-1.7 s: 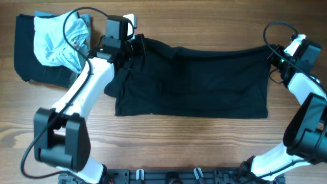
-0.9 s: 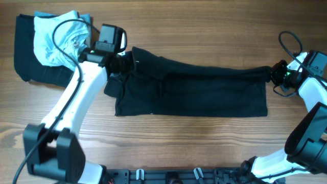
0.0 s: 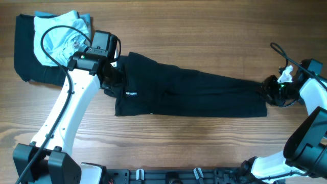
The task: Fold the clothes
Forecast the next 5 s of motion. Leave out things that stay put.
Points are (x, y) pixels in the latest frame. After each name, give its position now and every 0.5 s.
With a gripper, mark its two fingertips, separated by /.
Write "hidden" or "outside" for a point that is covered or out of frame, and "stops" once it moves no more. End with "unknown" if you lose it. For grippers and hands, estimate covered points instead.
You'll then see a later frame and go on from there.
robot's left gripper: (115, 81)/(121, 80) (111, 82)/(126, 79) (130, 89)/(130, 89) (125, 94)/(125, 94) stops
robot's right gripper: (253, 89)/(259, 95) (252, 86)/(263, 97) (257, 78)/(268, 89) (252, 80)/(266, 88) (253, 90)/(258, 93) (258, 86)/(258, 86) (259, 88)/(262, 89) (258, 79)/(274, 87) (259, 88)/(259, 88) (267, 68)/(267, 68) (263, 78)/(264, 78)

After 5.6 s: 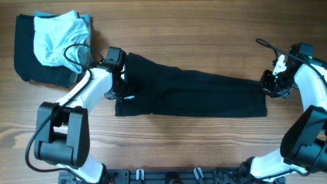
robot's right gripper: (260, 90)/(261, 91) (263, 83)/(264, 84) (258, 86)/(264, 89) (262, 84)/(262, 84) (265, 75)/(267, 75) (263, 77)/(269, 83) (259, 81)/(267, 88) (252, 88)/(257, 92) (252, 90)/(262, 97) (254, 95)/(254, 95) (267, 73)/(267, 73)

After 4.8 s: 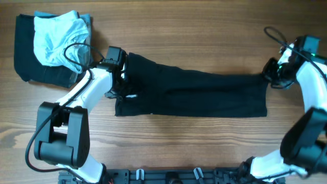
robot's left gripper: (125, 93)/(125, 93) (125, 93)/(125, 93) (119, 96)/(130, 95) (128, 97)/(128, 97) (126, 86)/(135, 84) (133, 94)/(133, 94) (118, 76)/(118, 76) (118, 81)/(126, 79) (136, 94)/(143, 94) (135, 85)/(135, 85) (127, 62)/(127, 62)
robot's right gripper: (264, 75)/(264, 75) (262, 86)/(262, 86) (265, 88)/(266, 88) (266, 85)/(266, 86) (265, 85)/(266, 86) (266, 84)/(266, 84) (266, 78)/(266, 78) (261, 91)/(261, 91) (260, 90)/(261, 90) (261, 87)/(261, 88) (261, 75)/(261, 75)

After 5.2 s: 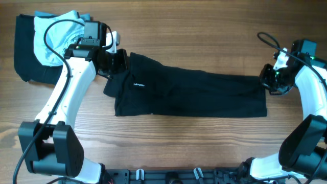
black T-shirt: (185, 90) (185, 90) (185, 90) (186, 90) (186, 90) (184, 91) (184, 91) (182, 91) (182, 91) (193, 90) (190, 90)
robot's left gripper: (127, 65)/(127, 65) (129, 79)/(143, 78) (136, 82)/(137, 82) (133, 70)/(133, 70) (128, 68)/(128, 68) (122, 81)/(123, 81) (116, 82)/(128, 82) (118, 84)/(131, 84) stops
robot's right gripper: (258, 84)/(259, 84) (259, 85)/(259, 85) (259, 85)/(259, 85) (260, 81)/(260, 82) (258, 77)/(259, 77) (254, 89)/(267, 98) (259, 84)/(277, 97) (247, 93)/(264, 105) (246, 99)/(246, 100) (271, 81)/(272, 81) (221, 76)/(222, 77)

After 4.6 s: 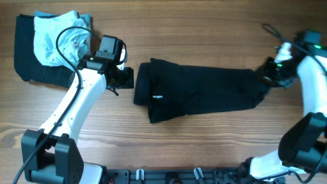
black T-shirt: (196, 89) (187, 90) (184, 90) (184, 90) (184, 90) (186, 90) (189, 92) (176, 93) (178, 91) (183, 95) (182, 93)
robot's left gripper: (117, 82)/(131, 82) (117, 82)/(132, 82) (114, 82)/(135, 82) (115, 84)/(136, 84) (118, 83)/(142, 82) (138, 89)/(158, 87) (163, 94)/(164, 94) (139, 83)/(139, 83) (175, 87)/(175, 87) (184, 88)/(198, 93) (164, 86)/(182, 89)
robot's right gripper: (258, 78)/(258, 79) (212, 75)/(217, 76) (207, 77)/(219, 79) (198, 92)/(201, 92) (189, 94)/(207, 90) (207, 82)/(227, 85) (208, 82)/(227, 85) (208, 83)/(227, 86) (207, 82)/(227, 86) (208, 84)/(227, 87) (202, 82)/(221, 84)

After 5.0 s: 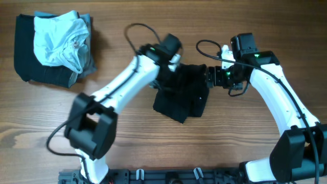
black T-shirt: (182, 93) (182, 91) (184, 90) (184, 90) (184, 91) (185, 90) (186, 89) (187, 89) (181, 86) (138, 69) (55, 37)
robot's left gripper: (164, 86)/(182, 89) (147, 74)/(168, 74) (146, 79)/(167, 79) (159, 91)/(163, 91) (157, 96)/(176, 97) (165, 87)/(181, 86) (166, 89)/(183, 88) (164, 82)/(178, 81) (182, 90)/(183, 90) (130, 41)/(131, 41) (41, 46)/(50, 35)
robot's right gripper: (202, 82)/(221, 84) (185, 88)/(200, 86) (217, 89)/(230, 92) (201, 87)/(201, 87) (198, 97)/(199, 97) (198, 98)/(198, 98) (199, 98)/(199, 98) (199, 98)/(199, 98) (200, 100)/(200, 100) (214, 88)/(216, 88) (214, 87)/(216, 88)

